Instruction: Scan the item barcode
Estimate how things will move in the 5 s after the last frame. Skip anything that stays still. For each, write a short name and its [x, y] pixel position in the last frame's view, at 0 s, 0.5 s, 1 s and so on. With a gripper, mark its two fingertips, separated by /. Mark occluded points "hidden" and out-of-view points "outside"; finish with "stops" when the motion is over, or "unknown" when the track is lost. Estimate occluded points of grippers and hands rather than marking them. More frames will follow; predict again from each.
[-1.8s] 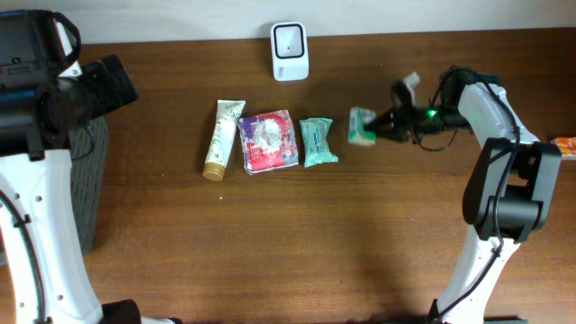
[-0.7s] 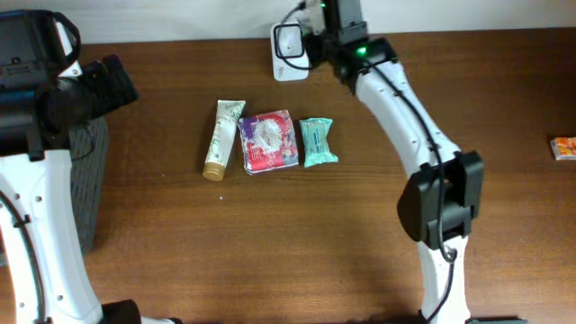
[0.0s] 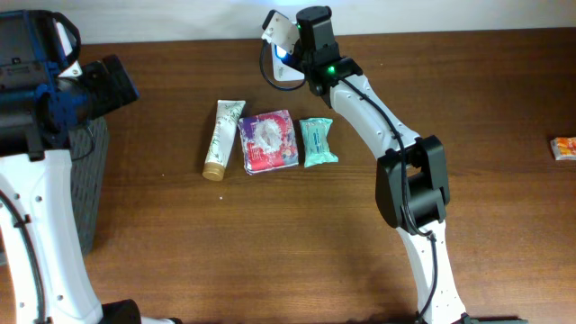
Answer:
mint green wipes packet: [318, 141] [318, 141] [318, 141] [318, 141] [318, 141] [339, 146] [357, 151] [358, 152] [357, 150] [365, 147] [383, 145]
right gripper: [286, 50]/[292, 61] [425, 92]/[435, 103] [522, 119]/[535, 129] [451, 90]/[464, 97] [360, 111]/[368, 119] [344, 134]/[362, 142] [339, 149]/[364, 155] [328, 159]/[351, 168] [319, 168]/[341, 178] [328, 166]/[349, 176] [351, 157]/[370, 167]

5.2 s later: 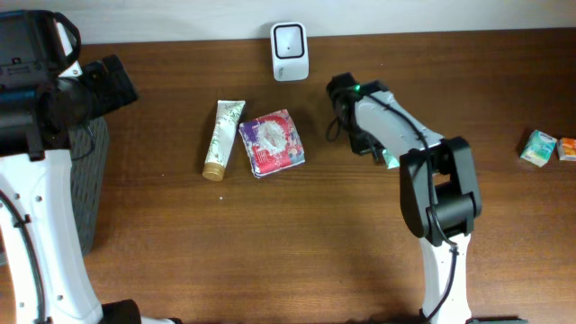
mint green wipes packet: [394, 145] [390, 147] [388, 148] [369, 139] [350, 143] [350, 157] [328, 129] [345, 125] [367, 135] stops
right gripper: [360, 151]/[378, 161] [366, 142]/[386, 146] [363, 145]/[383, 150] [347, 144]/[362, 152] [354, 135]/[370, 145] [355, 152]/[371, 162] [330, 130]/[338, 135] [344, 120]/[363, 129] [361, 143]/[382, 150] [380, 139]/[398, 154] [370, 129]/[387, 150]

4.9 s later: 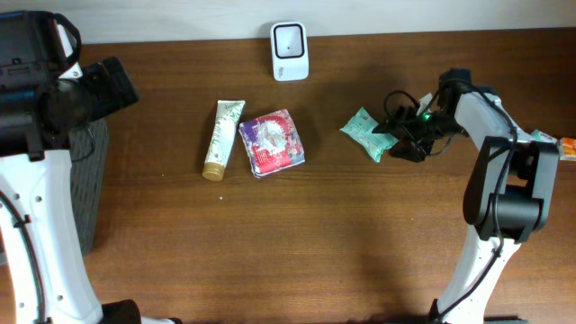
mint green wipes packet: [369, 134] [342, 117] [322, 104] [405, 132] [416, 164] [412, 168] [405, 164] [386, 162] [378, 163] stops
right gripper: [373, 131]/[391, 154] [353, 114]/[364, 128] [338, 101]/[343, 106] [403, 137]/[413, 145] [363, 152]/[384, 162] [384, 157]/[408, 161] [386, 168]/[401, 174] [380, 162]/[390, 170] [374, 149]/[403, 159] [339, 163]/[365, 170] [340, 172]/[359, 179]

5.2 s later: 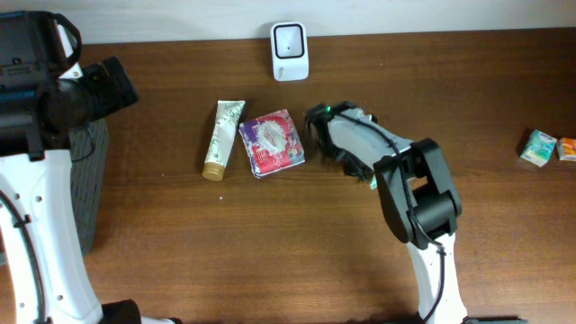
mint green wipes packet: [381, 163] [380, 158] [372, 128] [358, 80] [280, 32] [398, 81] [516, 129] stops
red and purple square packet: [272, 143] [272, 143] [272, 143] [272, 143] [272, 143] [272, 143] [272, 143] [272, 143] [313, 131] [359, 130] [337, 154]
right gripper: [348, 172]/[367, 180] [384, 145]/[406, 159] [380, 116]/[398, 128] [349, 85]/[360, 90] [274, 41]/[280, 49] [378, 76]/[398, 95] [482, 112]/[517, 142] [353, 119]/[368, 146] [311, 122]/[321, 140] [332, 135]/[357, 143] [315, 155]/[334, 170]

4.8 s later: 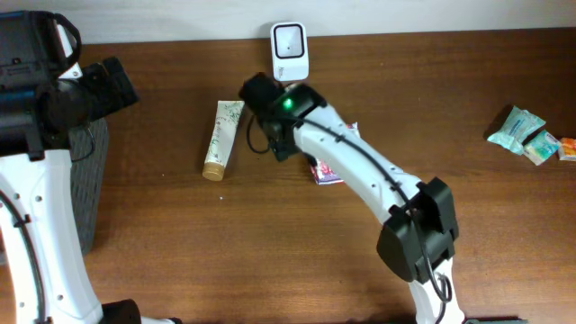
red and purple square packet: [337, 154] [337, 154] [319, 132] [302, 119] [286, 105] [363, 136] [358, 152] [332, 153] [312, 110] [282, 40] [367, 68]
right gripper: [283, 158]/[314, 165] [364, 150]/[364, 178] [329, 90]/[347, 102] [314, 98]/[326, 108] [298, 105]/[304, 114] [356, 141]/[370, 150] [337, 135]/[348, 148] [326, 143]/[334, 152] [319, 116]/[327, 124] [289, 50]/[295, 59] [359, 64]/[373, 84]

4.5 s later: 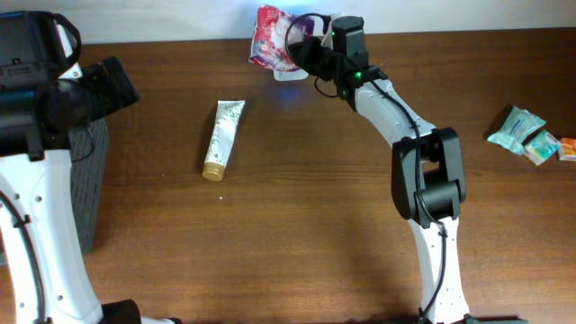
red and purple square packet: [282, 40] [367, 68] [452, 97] [488, 107] stops
white tube with gold cap: [223, 140] [223, 140] [223, 140] [223, 140] [262, 150] [300, 155] [331, 150] [345, 148] [359, 140] [363, 145] [353, 158]
right gripper: [289, 50]/[295, 59] [359, 64]/[373, 84] [430, 79]/[451, 108] [292, 93]/[301, 106] [280, 140]/[293, 145] [288, 167]/[305, 169] [297, 161]/[316, 163] [324, 144]/[353, 149] [354, 133]/[375, 136] [337, 138]/[354, 137] [311, 148]/[336, 148]

